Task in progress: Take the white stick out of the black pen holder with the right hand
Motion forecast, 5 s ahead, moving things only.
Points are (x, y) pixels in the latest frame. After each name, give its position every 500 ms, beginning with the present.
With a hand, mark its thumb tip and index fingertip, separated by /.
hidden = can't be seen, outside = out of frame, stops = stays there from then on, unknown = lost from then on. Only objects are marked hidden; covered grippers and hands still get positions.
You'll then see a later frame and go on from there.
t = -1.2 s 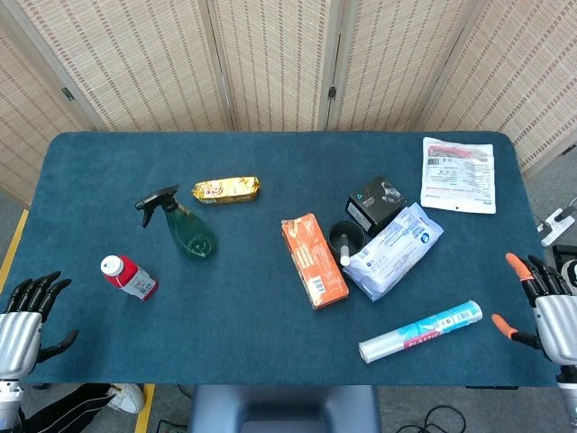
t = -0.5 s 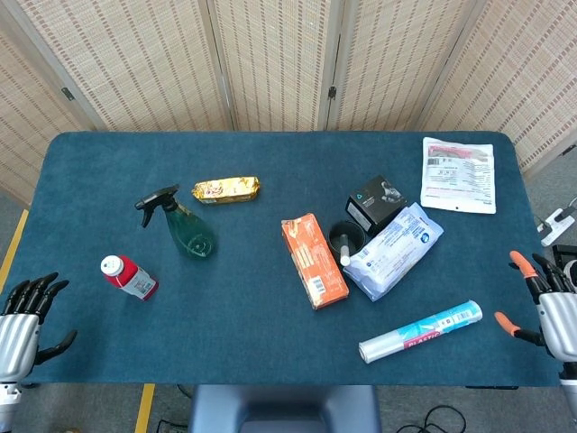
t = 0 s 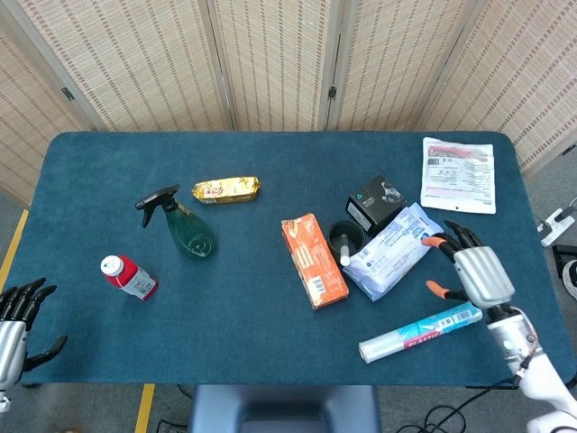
white stick: (344, 250) (344, 250) (344, 250) (344, 250) (345, 248) (367, 234) (390, 231) (411, 230) (413, 233) stops
left robot hand: (66, 337)/(56, 288) (63, 335)/(52, 285) (65, 333)/(55, 282) (66, 331)/(57, 281) (67, 331)/(57, 282) (70, 329)/(61, 280) (72, 328)/(64, 279) (74, 327)/(67, 278) stops
right robot hand: (428, 283)/(424, 241) (381, 271)/(377, 241) (355, 264)/(351, 241) (349, 263)/(345, 243) (347, 261)/(343, 243) (367, 241)/(369, 227) (389, 236)/(394, 222) (410, 235)/(416, 222) (411, 236)/(416, 224) (412, 236)/(417, 223) (415, 235)/(420, 221)

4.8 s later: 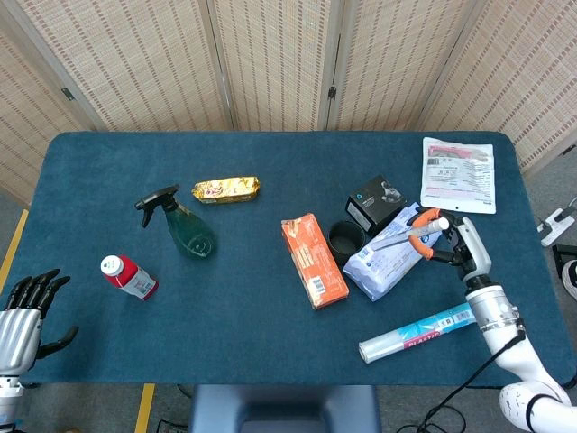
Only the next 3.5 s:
white stick: (410, 235) (427, 226) (393, 230) (359, 225) (355, 232) (360, 234) (362, 239) (362, 241)
right robot hand: (411, 237)/(416, 224) (421, 231)/(427, 217) (391, 234)/(395, 220) (357, 228)/(362, 216) (351, 235)/(355, 224) (358, 237)/(360, 208) (406, 242)/(416, 192) (459, 288)/(471, 232)

